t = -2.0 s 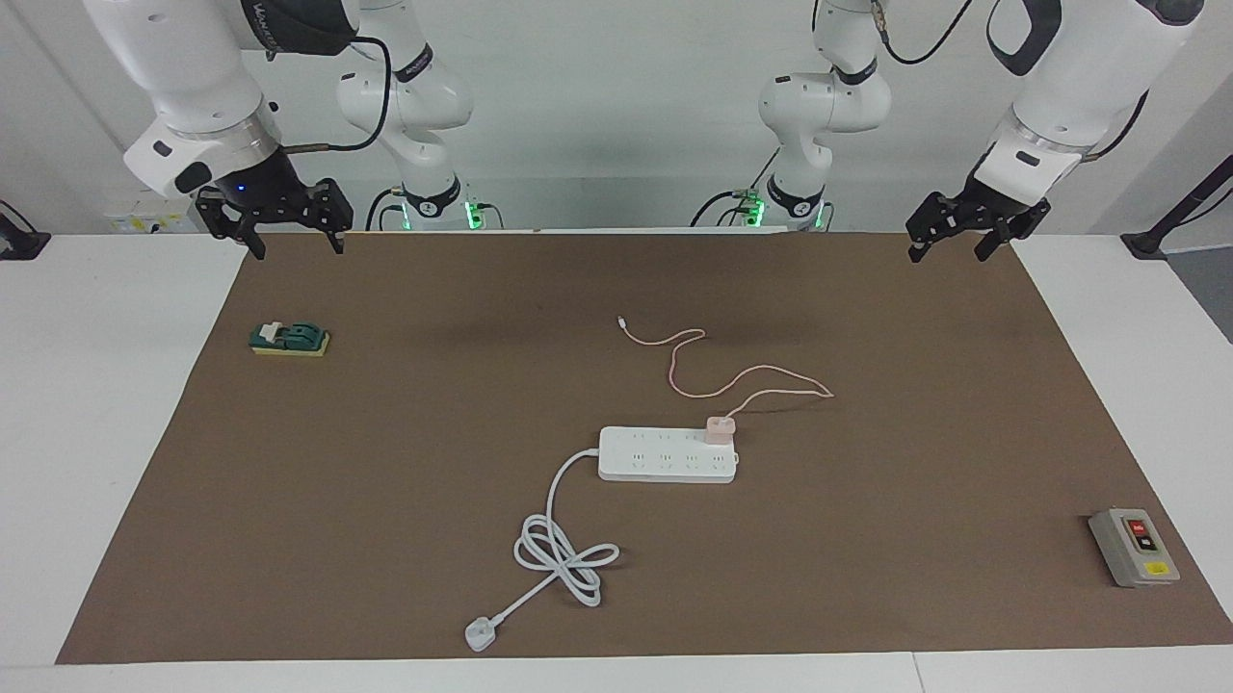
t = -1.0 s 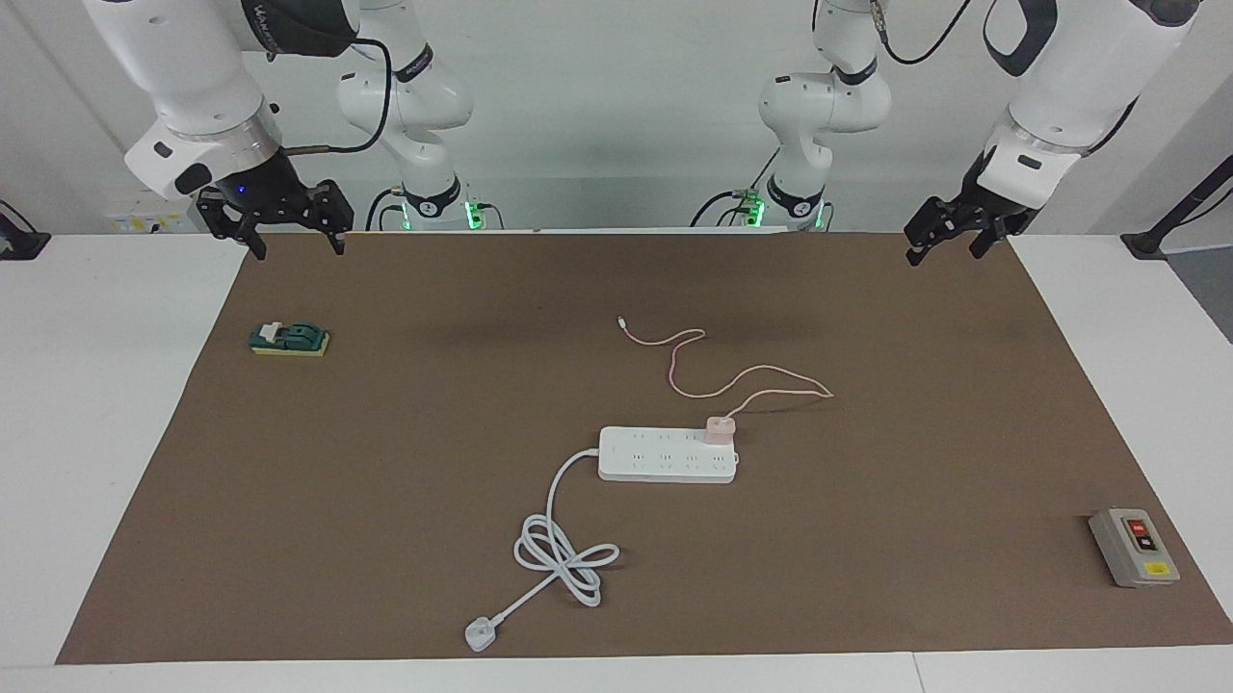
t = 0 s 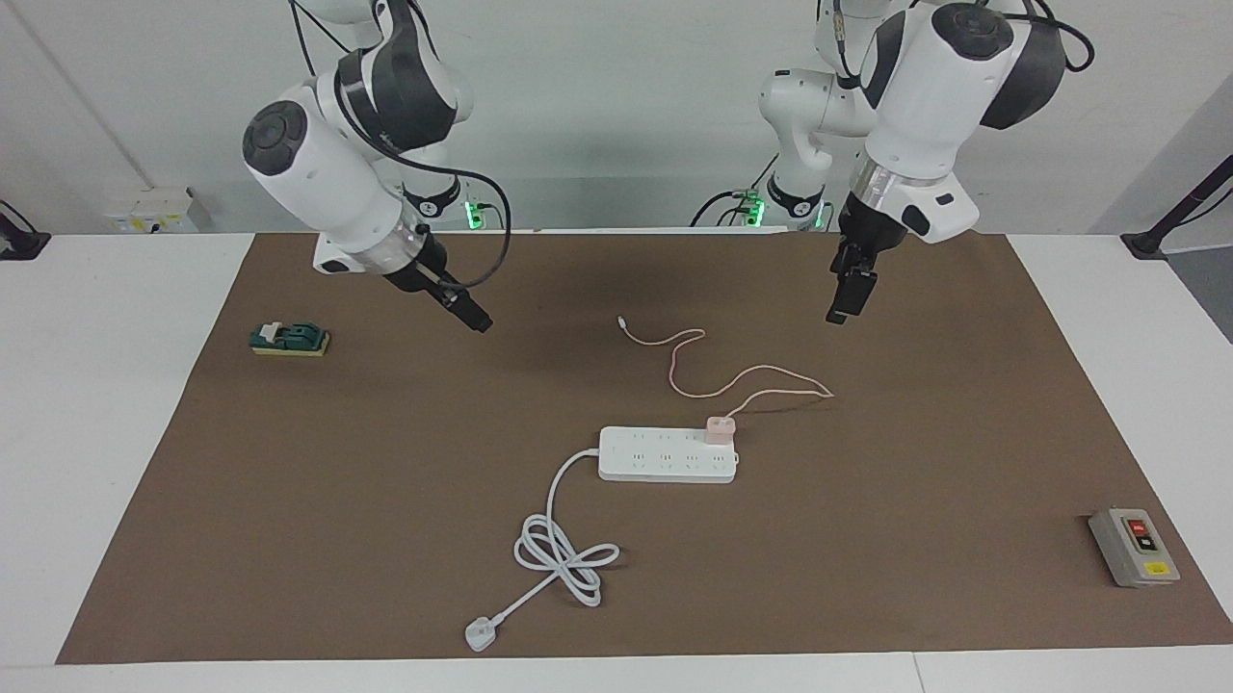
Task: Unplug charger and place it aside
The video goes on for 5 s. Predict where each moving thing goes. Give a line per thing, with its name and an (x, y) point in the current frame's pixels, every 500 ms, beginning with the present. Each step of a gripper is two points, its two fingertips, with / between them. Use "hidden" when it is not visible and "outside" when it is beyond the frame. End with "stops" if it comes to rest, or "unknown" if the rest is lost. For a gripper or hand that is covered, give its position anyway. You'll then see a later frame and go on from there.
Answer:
robot's left gripper: (838, 319)/(840, 274) (804, 385)/(788, 335) (761, 417)/(745, 366) (744, 443)/(729, 392) (733, 445)/(720, 395) (726, 448)/(717, 399) (721, 450)/(714, 402) (720, 452)/(714, 403) (718, 454)/(715, 409) (715, 443)/(715, 427) (715, 443)/(715, 427)
robot's right gripper: (452, 293)/(486, 326) (541, 333)/(554, 380) (603, 368)/(606, 419) (620, 386)/(622, 436) (622, 417)/(624, 469) (622, 417)/(628, 466) (622, 418)/(629, 466) (623, 417)/(633, 464) (623, 418)/(633, 464) (615, 428)/(625, 474) (616, 430)/(625, 475)

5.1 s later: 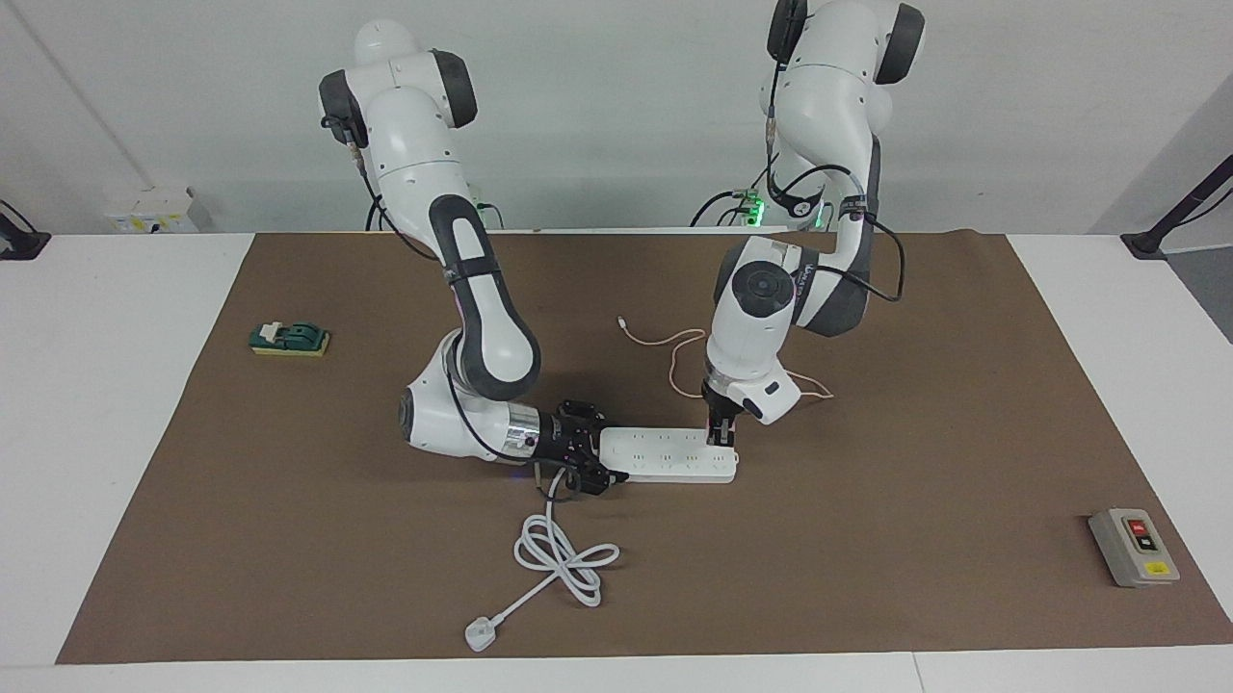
pink charger with cable: (721, 427) (721, 427) (721, 427) (732, 391) (759, 393) (832, 403) (877, 410) (891, 408) (916, 380) (900, 367) (903, 369)
robot's left gripper: (715, 443)/(715, 427) (715, 443)/(715, 427) (715, 442)/(715, 426) (726, 405)/(728, 388) (763, 403)/(771, 389) (834, 406)/(846, 394) (864, 408)/(880, 403) (900, 394)/(917, 395) (902, 369)/(915, 371) (888, 362)/(901, 364) (889, 354)/(927, 360)
robot's right gripper: (616, 430)/(625, 475) (616, 430)/(625, 475) (615, 430)/(625, 475) (616, 430)/(625, 475) (616, 430)/(625, 475) (621, 424)/(628, 473) (612, 398)/(619, 450) (548, 351)/(566, 396) (459, 314)/(499, 341) (363, 298)/(427, 299) (294, 265)/(366, 258)

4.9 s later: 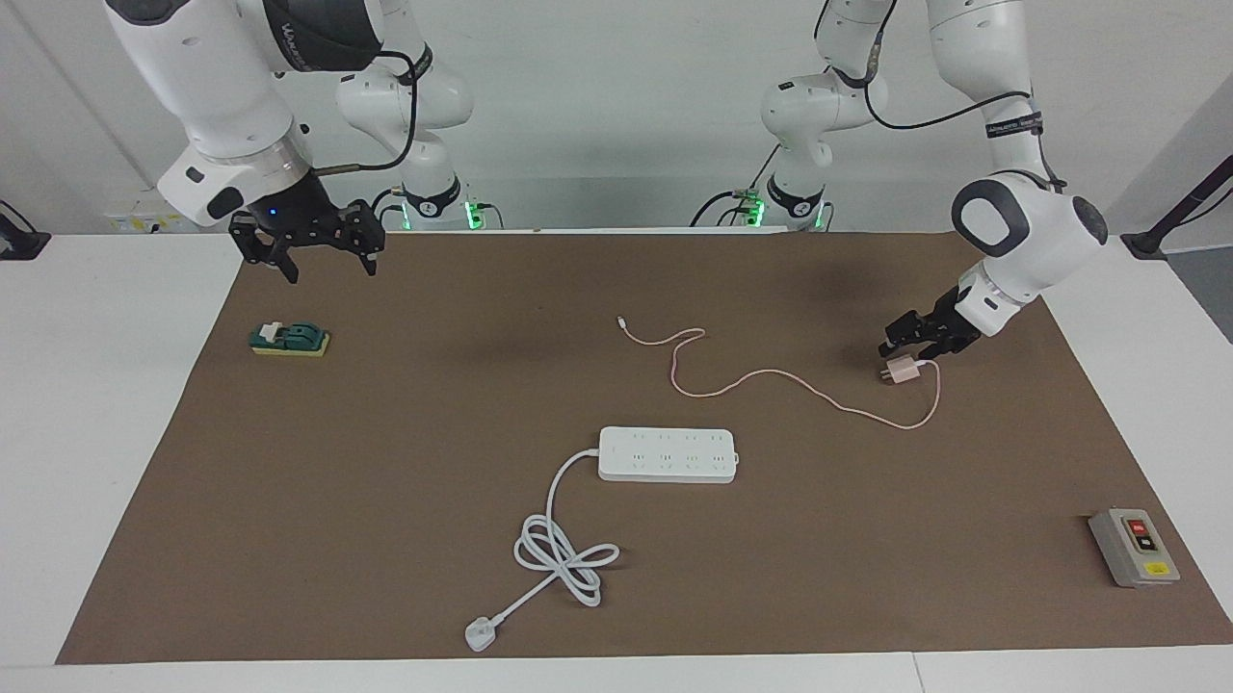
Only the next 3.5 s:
robot's left gripper: (885, 355)/(920, 360) (912, 354)/(953, 360) (951, 343)/(996, 343) (954, 337)/(1003, 332) (975, 298)/(1031, 289) (957, 265)/(1020, 258) (934, 252)/(998, 248) (917, 244)/(979, 242)
robot's right gripper: (298, 276)/(370, 269) (280, 242)/(351, 237) (272, 244)/(343, 240) stops

